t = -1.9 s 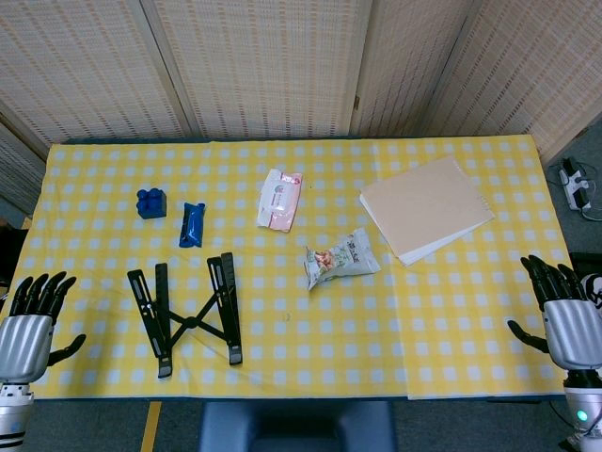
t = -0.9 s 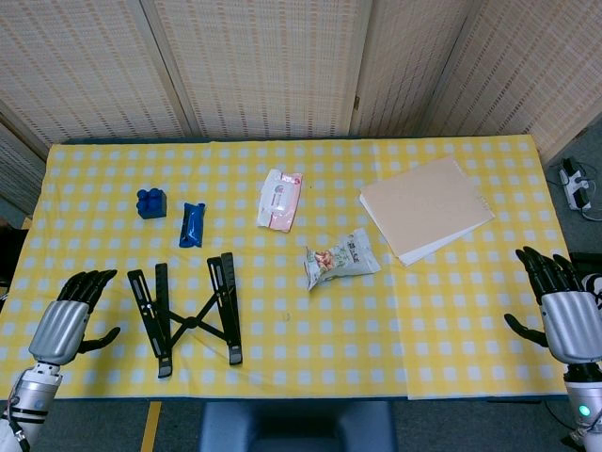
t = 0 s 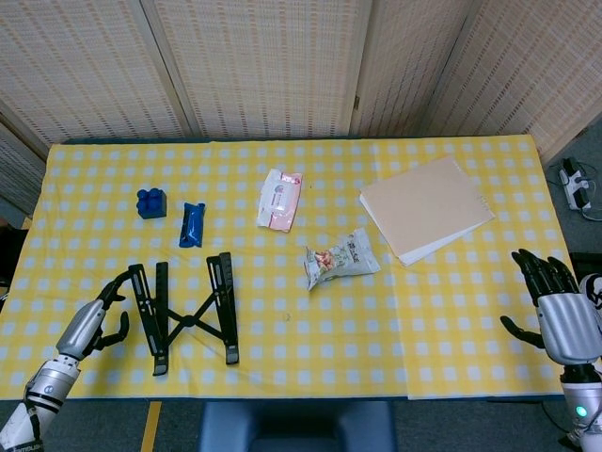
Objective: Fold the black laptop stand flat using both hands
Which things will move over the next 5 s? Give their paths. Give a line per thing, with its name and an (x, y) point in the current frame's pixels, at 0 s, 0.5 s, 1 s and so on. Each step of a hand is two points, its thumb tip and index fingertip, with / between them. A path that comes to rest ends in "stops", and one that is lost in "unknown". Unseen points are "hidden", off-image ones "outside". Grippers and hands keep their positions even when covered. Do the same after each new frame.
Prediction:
black folding laptop stand: (186, 312) (209, 315) (235, 326) (236, 326) (238, 327) (247, 333) (236, 332) (227, 334) (227, 338) stops
left robot hand: (125, 313)/(133, 271) (155, 312)/(162, 270) (187, 341)/(200, 273) (177, 324)/(176, 266) (182, 316)/(179, 266) (204, 317)/(216, 282) (195, 317)/(203, 294) (188, 336)/(195, 316) (190, 365)/(198, 345) (194, 385)/(202, 365) (195, 385)/(203, 365)
right robot hand: (501, 317)/(513, 252) (503, 317)/(515, 253) (505, 319)/(517, 254) (501, 316)/(511, 251) (493, 315)/(500, 250) (473, 318)/(474, 254) (427, 330)/(417, 266) (366, 348)/(347, 280) (323, 359)/(296, 291) (293, 370)/(262, 303) (277, 379)/(242, 319)

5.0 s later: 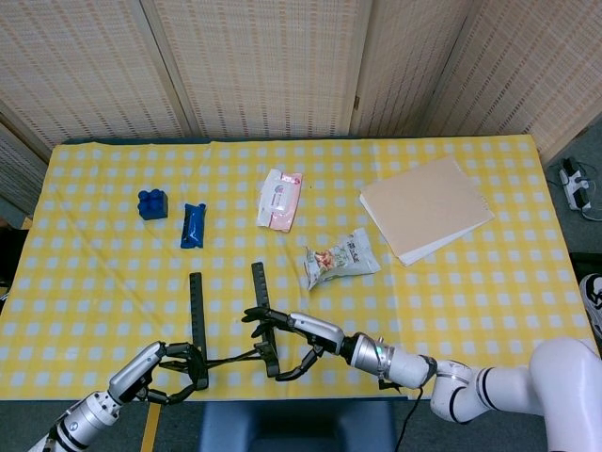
left robot hand: (195, 385)/(203, 365) (194, 384)/(203, 364) (196, 385)/(206, 365) (199, 384)/(208, 365) (193, 373)/(206, 353) (186, 367)/(202, 323) (173, 364)/(181, 302) (154, 372)/(158, 308) (173, 390)/(180, 332) (185, 382)/(192, 339) (196, 377)/(202, 345)
right robot hand: (277, 379)/(242, 319) (273, 387)/(238, 340) (280, 382)/(246, 341) (285, 380)/(251, 345) (285, 385)/(249, 346) (284, 389)/(245, 344) (287, 384)/(250, 335) (293, 385)/(254, 334) stops

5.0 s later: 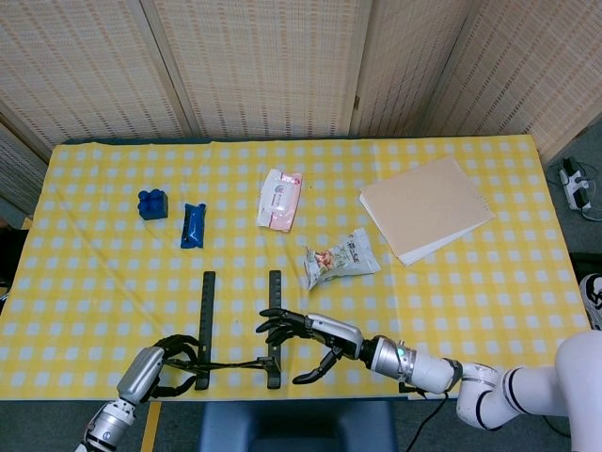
black folding laptop stand: (234, 340) (234, 340) (234, 340) (235, 338) (237, 331) stops
left robot hand: (196, 377)/(202, 345) (197, 372)/(204, 347) (197, 373)/(204, 347) (197, 368)/(207, 332) (192, 345)/(194, 302) (177, 328)/(185, 288) (166, 317)/(176, 281) (181, 295)/(198, 254) (190, 300)/(211, 256) (200, 305)/(220, 260) (202, 307)/(222, 261)
right robot hand: (293, 381)/(256, 331) (293, 381)/(257, 331) (293, 382)/(258, 332) (296, 379)/(261, 326) (301, 357)/(276, 286) (313, 349)/(290, 280) (324, 357)/(293, 297) (325, 367)/(277, 329) (307, 354)/(262, 319) (298, 350)/(256, 317) (286, 349)/(245, 320)

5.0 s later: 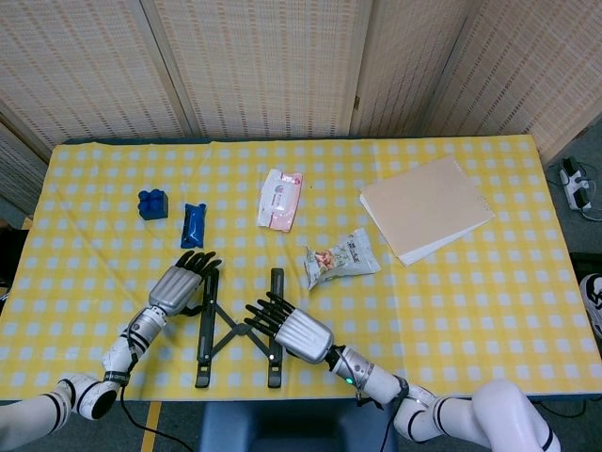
left robot hand: (202, 307)/(222, 261) (205, 309)/(224, 263) (210, 312)/(229, 267) (218, 317)/(235, 272) (220, 320)/(238, 274) (203, 313)/(216, 262) (188, 309)/(197, 256) (178, 307)/(184, 252) (174, 306)/(179, 251) stops
right robot hand: (286, 349)/(245, 320) (282, 350)/(238, 323) (277, 351)/(232, 324) (268, 353)/(227, 331) (262, 355)/(222, 336) (262, 357)/(223, 345) (263, 350)/(224, 344) (264, 346)/(220, 345) (264, 347)/(218, 347) (264, 347)/(217, 346) (261, 345)/(218, 341)

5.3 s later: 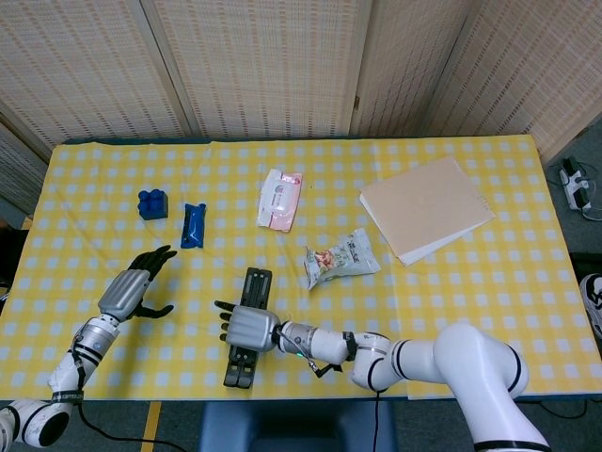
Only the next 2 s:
left robot hand: (173, 307)/(177, 252) (175, 305)/(179, 250) (149, 295)/(149, 240) (109, 304)/(105, 249) (93, 326)/(85, 270)
right robot hand: (259, 345)/(220, 337) (260, 345)/(214, 335) (308, 319)/(273, 289) (414, 302)/(400, 250) (472, 315)/(476, 257)

